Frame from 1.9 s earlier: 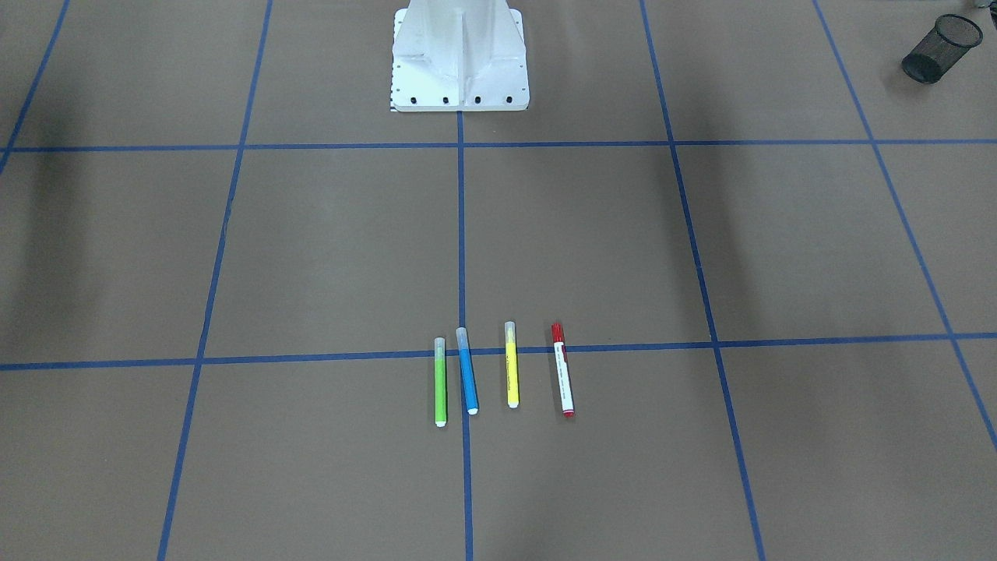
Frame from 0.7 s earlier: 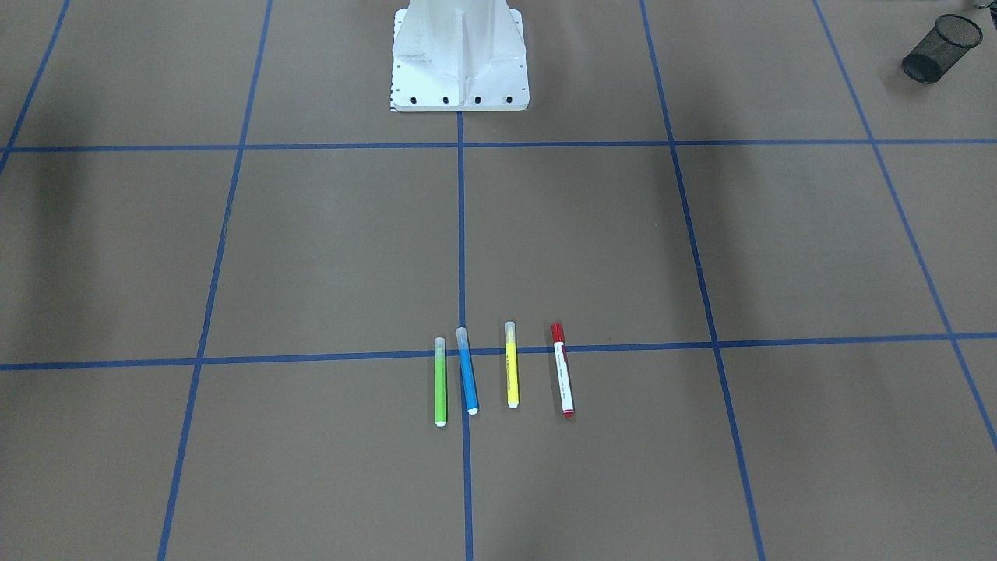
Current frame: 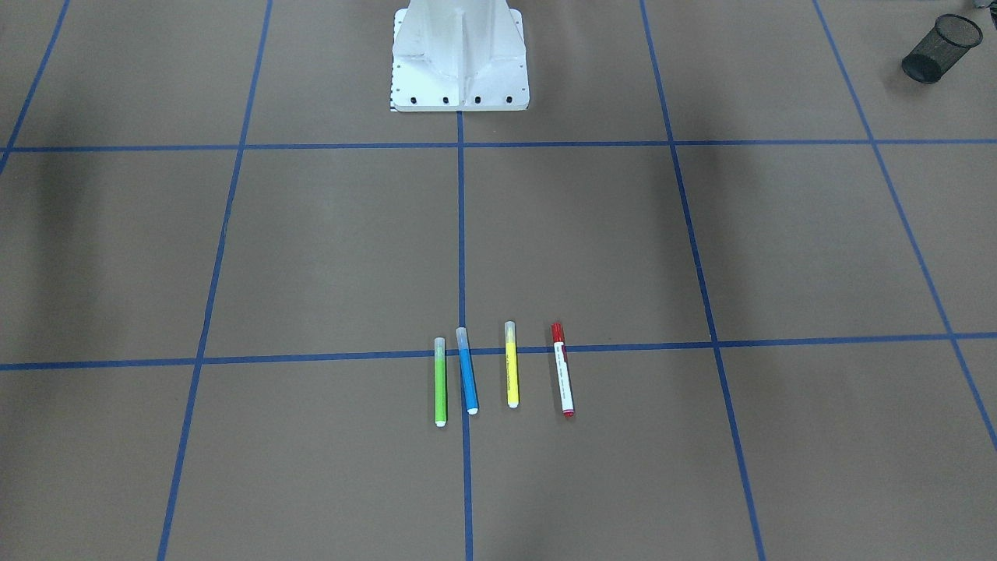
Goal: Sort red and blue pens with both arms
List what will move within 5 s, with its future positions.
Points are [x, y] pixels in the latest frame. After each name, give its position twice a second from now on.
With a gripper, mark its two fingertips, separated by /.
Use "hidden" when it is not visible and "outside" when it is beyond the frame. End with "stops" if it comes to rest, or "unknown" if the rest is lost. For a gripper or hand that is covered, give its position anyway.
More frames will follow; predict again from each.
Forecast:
right gripper: outside outside outside [767, 277]/[795, 279] [670, 314]/[699, 315] [573, 351]/[603, 351] [548, 362]/[577, 362] stops

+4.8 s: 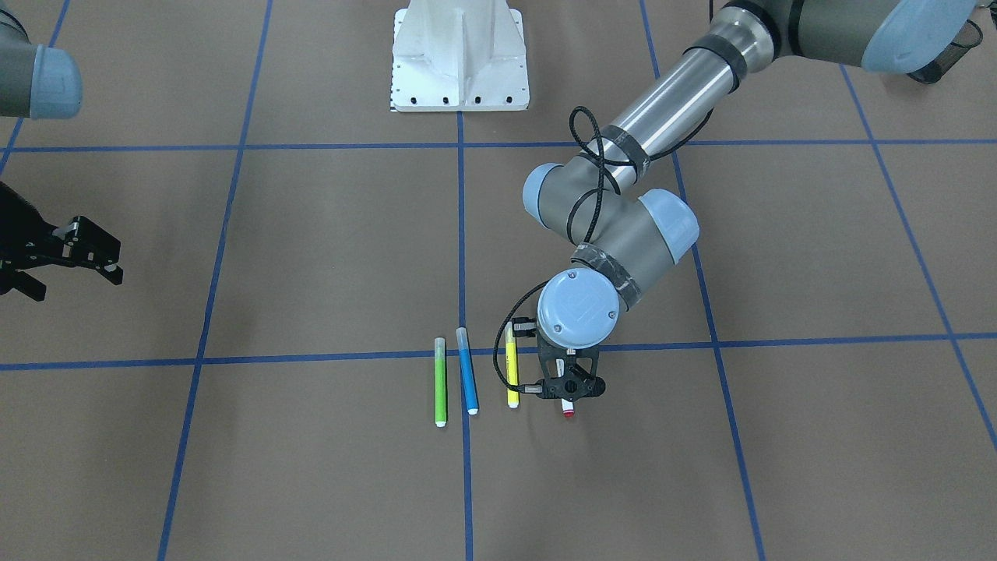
red and white pen: [562, 371] [562, 371] [562, 371] [562, 370] [582, 344] [634, 283] [686, 222] [807, 161] [919, 101] [987, 46] hidden
right gripper: [550, 368]/[575, 368] [551, 368]/[574, 368] [552, 368]/[572, 368] [554, 368]/[570, 368] [576, 340]/[588, 340] [628, 273]/[641, 273] [679, 205]/[693, 205] [806, 143]/[819, 144] [905, 97]/[918, 98] outside outside

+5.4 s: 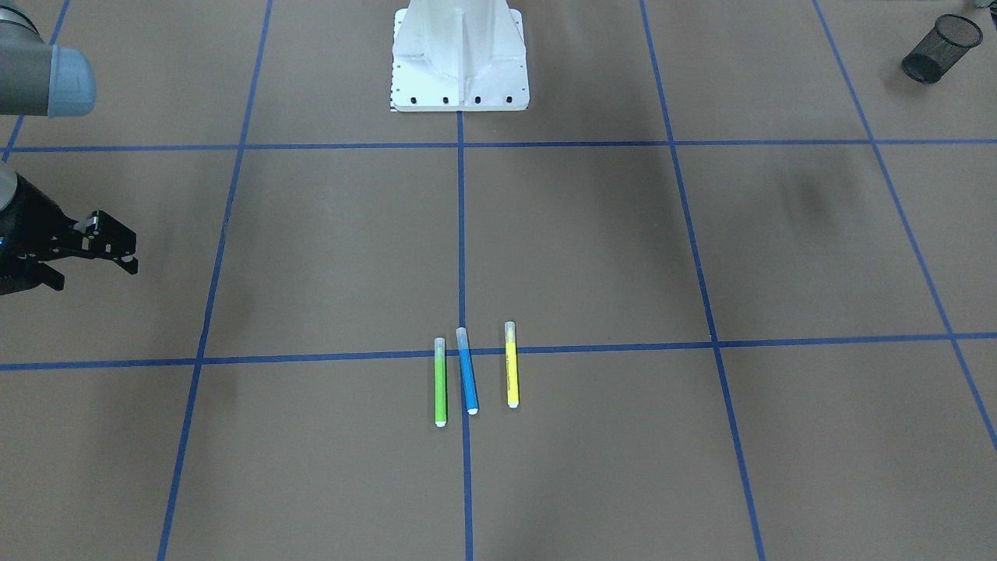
red and white pen: hidden hidden hidden hidden [984, 7] [979, 7] [976, 6] [975, 5] [974, 5] [960, 23] [947, 41]
left gripper: [31, 284]/[59, 284] [40, 282]/[68, 282] [43, 281]/[71, 281] [45, 280]/[73, 280] stops

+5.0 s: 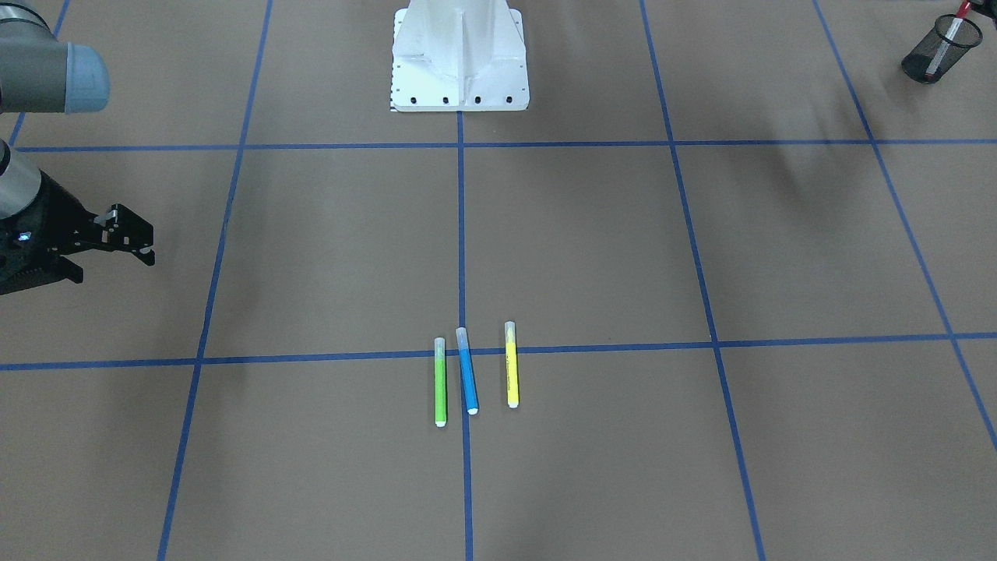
left gripper: [51, 277]/[79, 277] [51, 277]/[79, 277] [90, 278]/[118, 278] [134, 280]/[162, 280] [183, 283]/[211, 283] [274, 305]/[302, 305] [364, 326]/[392, 326] [447, 346]/[475, 346] stops

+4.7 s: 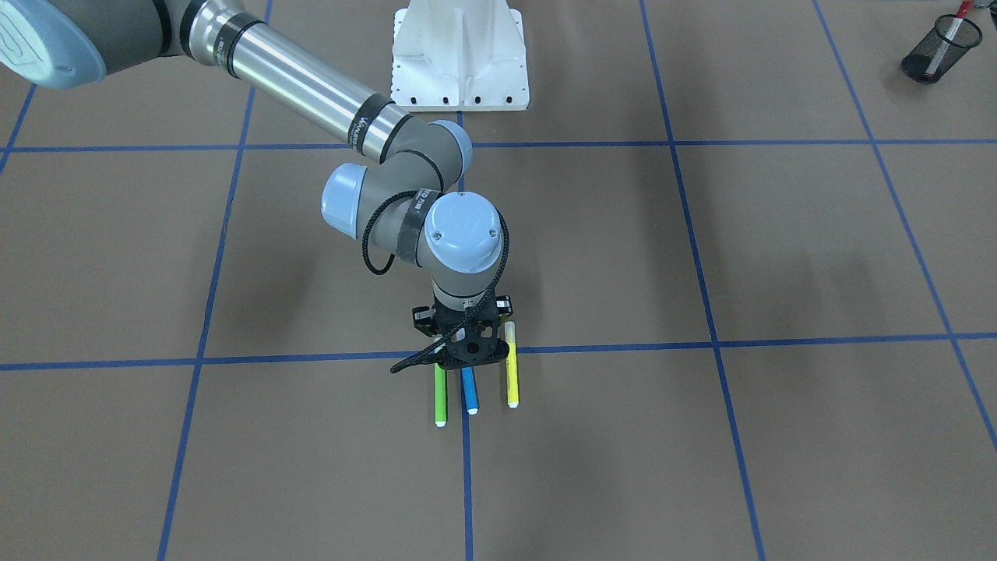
blue pen: [467, 371] [467, 371] [468, 371] [471, 371] [474, 370] [450, 354] [365, 315] [312, 290] hidden hidden hidden
left gripper: [453, 351]/[480, 351] [454, 350]/[480, 350] [455, 349]/[480, 349] [460, 349]/[478, 349] [465, 348]/[477, 348] [441, 329]/[453, 328] [352, 286]/[365, 285] [296, 259]/[308, 257] outside outside outside

